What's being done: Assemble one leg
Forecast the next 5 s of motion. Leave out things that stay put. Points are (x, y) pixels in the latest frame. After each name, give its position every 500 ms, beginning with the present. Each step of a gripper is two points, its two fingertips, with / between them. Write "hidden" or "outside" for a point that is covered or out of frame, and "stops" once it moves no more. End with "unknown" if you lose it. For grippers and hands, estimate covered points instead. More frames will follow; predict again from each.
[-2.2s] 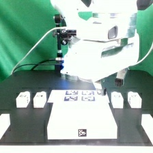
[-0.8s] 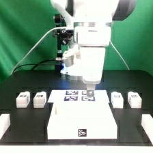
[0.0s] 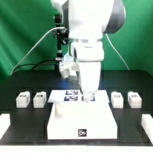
white square tabletop: (82, 120) (82, 120) (83, 120) (86, 121) (90, 122) (103, 127) (115, 131) (117, 131) stops
robot gripper: (87, 106)/(88, 96) (85, 113)/(86, 105) (84, 110)/(85, 107) (85, 110)/(86, 108) (88, 111)/(89, 108) (101, 116)/(101, 113) (113, 121)/(112, 118) (115, 123)/(114, 117) (115, 126)/(112, 114) (115, 127)/(112, 113) (114, 118)/(115, 104)

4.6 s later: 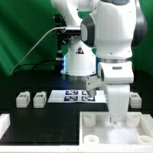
white table leg with tags: (135, 100) (135, 100) (135, 100) (135, 100) (135, 100) (135, 100) (135, 100) (135, 100) (135, 100) (136, 97) (136, 92)
robot gripper: (115, 127)/(112, 113) (114, 115)/(115, 102) (114, 108)/(129, 99) (122, 101)/(149, 98) (125, 97)/(152, 95) (124, 97)/(150, 95) (126, 98)/(151, 97) (127, 100)/(152, 99) (129, 101)/(149, 101) (131, 99)/(143, 98) (131, 94)/(143, 93)

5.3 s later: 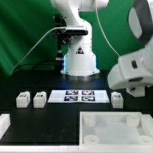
white table leg with tags: (135, 89) (136, 72) (135, 78) (138, 86) (141, 94) (144, 107) (146, 119) (147, 125) stops
robot gripper: (131, 90)/(143, 89) (130, 69)/(146, 67) (126, 70)/(145, 66) (128, 76)/(148, 74) (130, 82)/(152, 81) (134, 96)/(152, 94) (137, 108)/(152, 106) (138, 115)/(152, 112) (131, 117)/(152, 112) (129, 117)/(152, 112) (128, 116)/(152, 111)

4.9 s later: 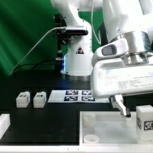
robot gripper: (128, 117)/(152, 112) (128, 112)/(152, 108) (127, 108)/(152, 103) (126, 103)/(152, 98) (128, 107)/(152, 102) (130, 111)/(152, 106) (132, 115)/(152, 110) (133, 113)/(152, 113) (133, 112)/(152, 114) (136, 110)/(151, 114) (142, 109)/(152, 116)

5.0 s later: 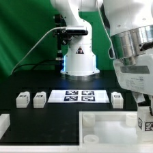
robot gripper: (142, 109)/(152, 116) (133, 114)/(152, 116) (133, 120)/(152, 118) (140, 118)/(152, 120) (138, 116)/(151, 123) (142, 115)/(152, 124) (136, 118)/(152, 121) (130, 121)/(152, 119) (134, 120)/(152, 120) (136, 117)/(149, 122) (136, 116)/(148, 124)

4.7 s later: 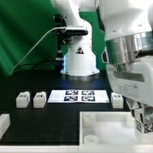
robot gripper: (136, 116)/(146, 123) (136, 116)/(149, 125) (136, 115)/(152, 127) (131, 116)/(152, 124) (128, 122)/(152, 120) (134, 120)/(152, 122) (139, 117)/(148, 125) (143, 115)/(145, 128) (144, 113)/(146, 131) (145, 106)/(149, 125) (147, 103)/(150, 121)

